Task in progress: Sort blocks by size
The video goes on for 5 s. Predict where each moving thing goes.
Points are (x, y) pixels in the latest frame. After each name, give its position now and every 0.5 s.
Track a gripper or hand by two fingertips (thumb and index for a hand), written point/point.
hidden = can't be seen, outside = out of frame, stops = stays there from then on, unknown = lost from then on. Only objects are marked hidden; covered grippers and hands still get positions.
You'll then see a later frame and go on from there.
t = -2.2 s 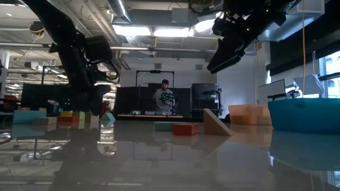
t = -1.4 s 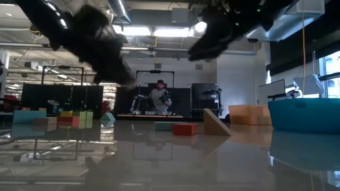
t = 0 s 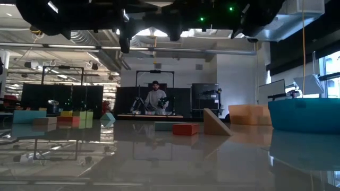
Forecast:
tan wooden block: (156, 16) (157, 16) (155, 6) (195, 43) (230, 78) hidden hidden hidden hidden hidden hidden
robot's left gripper: (157, 19)/(156, 9) (157, 21)/(157, 9) (150, 21)/(149, 8) (133, 52)/(133, 43) (132, 53)/(133, 44) (132, 53)/(133, 45) (132, 53)/(133, 45) (135, 50)/(136, 42) (113, 62)/(122, 62) (95, 90)/(104, 93) (86, 105)/(93, 109)
robot's right gripper: (144, 20)/(152, 14) (146, 20)/(149, 17) (156, 9)/(160, 5) (203, 42)/(205, 38) (232, 83)/(235, 81) (240, 101)/(244, 99) (231, 93)/(238, 93) (201, 71)/(203, 73) (201, 71)/(201, 74) (199, 69)/(200, 73) (201, 72)/(201, 76)

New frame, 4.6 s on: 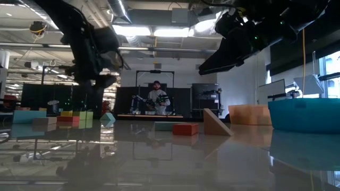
light green block: (79, 116) (79, 116) (79, 116) (92, 117) (96, 117) (96, 117) (96, 117) (97, 117) (123, 81) (150, 39) (161, 18)
robot's left gripper: (92, 94)/(101, 98) (84, 107)/(91, 111) (83, 114)/(87, 116) (98, 112)/(101, 113) (103, 95)/(106, 96) (93, 104)/(101, 107) (93, 111)/(102, 113) (95, 120)/(103, 123) (123, 94)/(127, 93) (159, 29)/(160, 22) (164, 15)/(163, 5)
robot's right gripper: (199, 69)/(200, 73) (201, 73)/(202, 77) (201, 73)/(202, 77) (201, 73)/(202, 77) (201, 73)/(202, 77) (202, 74)/(203, 78) (202, 74)/(202, 78) (202, 75)/(203, 79) (202, 73)/(202, 78) (187, 29)/(187, 32) (165, 25)/(167, 17)

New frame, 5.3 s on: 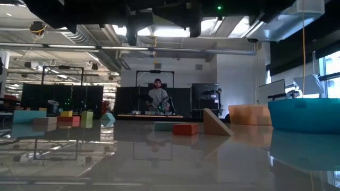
light green block: (161, 17) (161, 16) (169, 19) (209, 42) (245, 83) (256, 100) hidden hidden hidden hidden hidden
robot's left gripper: (164, 14)/(163, 3) (164, 12)/(163, 1) (162, 16)/(160, 1) (127, 58)/(131, 53) (124, 64)/(128, 60) (124, 64)/(128, 60) (124, 65)/(129, 59) (121, 79)/(129, 80) (100, 93)/(107, 98) (94, 105)/(95, 105) (85, 110)/(85, 110)
robot's right gripper: (153, 12)/(157, 2) (152, 11)/(152, 5) (154, 7)/(156, 4) (208, 44)/(210, 41) (239, 88)/(243, 87) (254, 103)/(261, 100) (234, 91)/(243, 90) (207, 81)/(212, 86) stops

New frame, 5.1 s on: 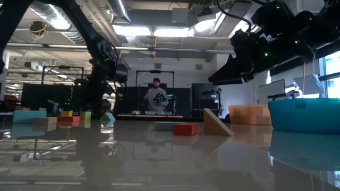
light green block: (86, 116) (95, 116) (98, 117) (98, 117) (98, 117) (98, 117) (99, 116) (133, 69) (159, 27) (168, 18) (173, 15)
robot's left gripper: (86, 111)/(86, 111) (97, 111)/(97, 111) (110, 80)/(110, 80) (102, 88)/(108, 90) (98, 97)/(104, 99) (94, 112)/(100, 116) (97, 118)/(99, 120) (133, 79)/(135, 78) (164, 26)/(165, 19) (173, 9)/outside (173, 9)/outside
robot's right gripper: (208, 81)/(213, 84) (209, 82)/(214, 86) (210, 83)/(214, 86) (212, 87)/(215, 90) (211, 86)/(215, 89) (212, 87)/(215, 90) (212, 87)/(215, 90) (200, 61)/(202, 64) (182, 31)/(185, 28) (166, 14)/(173, 4) (165, 10)/(168, 4)

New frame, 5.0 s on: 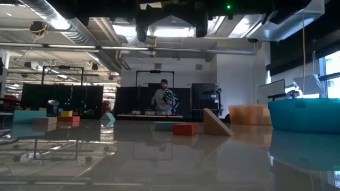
light green block: (173, 15) (192, 28) (210, 40) (230, 66) (246, 90) hidden hidden hidden hidden hidden hidden
hand on the left: outside outside outside outside outside (41, 84)/(45, 86) (93, 61)/(99, 60) (128, 49)/(134, 48) (152, 53)/(156, 52) (156, 81)/(157, 82) (160, 109)/(158, 111)
hand on the right: outside outside outside outside outside (101, 116)/(106, 118) (119, 116)/(123, 117) (155, 116)/(161, 117) (188, 117)/(195, 118) outside outside
robot's left gripper: (173, 9)/outside (168, 14)/outside (133, 62)/(138, 57) (133, 62)/(137, 58) (133, 61)/(138, 57) (133, 61)/(138, 57) (116, 73)/(122, 74) (100, 84)/(107, 87) (84, 95)/(88, 99) (71, 101)/(71, 102) (65, 110)/(65, 110)
robot's right gripper: (165, 10)/(168, 4) (169, 10)/(172, 6) (208, 45)/(210, 40) (233, 83)/(236, 81) (244, 93)/(249, 94) (247, 104)/(255, 103) (228, 80)/(236, 81) (222, 75)/(225, 77) (225, 82)/(228, 83) (222, 80)/(226, 81) (222, 79)/(225, 81)

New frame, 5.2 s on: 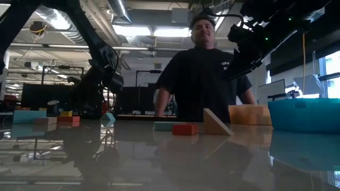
yellow block: (66, 115) (87, 116) (104, 118) (104, 118) (104, 118) (104, 118) (104, 118) (110, 111) (129, 77) (151, 38) (164, 14)
robot's left gripper: (68, 111)/(68, 111) (93, 112)/(93, 112) (109, 103)/(109, 103) (114, 67)/(114, 67) (98, 92)/(105, 93) (102, 101)/(109, 102) (102, 115)/(109, 117) (108, 116)/(111, 117) (141, 60)/(142, 55) (165, 23)/(165, 15) (170, 15)/(169, 5)
robot's right gripper: (222, 79)/(225, 81) (222, 79)/(225, 81) (222, 80)/(226, 81) (223, 80)/(226, 82) (222, 80)/(225, 81) (222, 80)/(225, 81) (222, 80)/(225, 81) (220, 78)/(224, 80) (198, 49)/(197, 55) (177, 28)/(181, 24) (168, 18)/(173, 11)

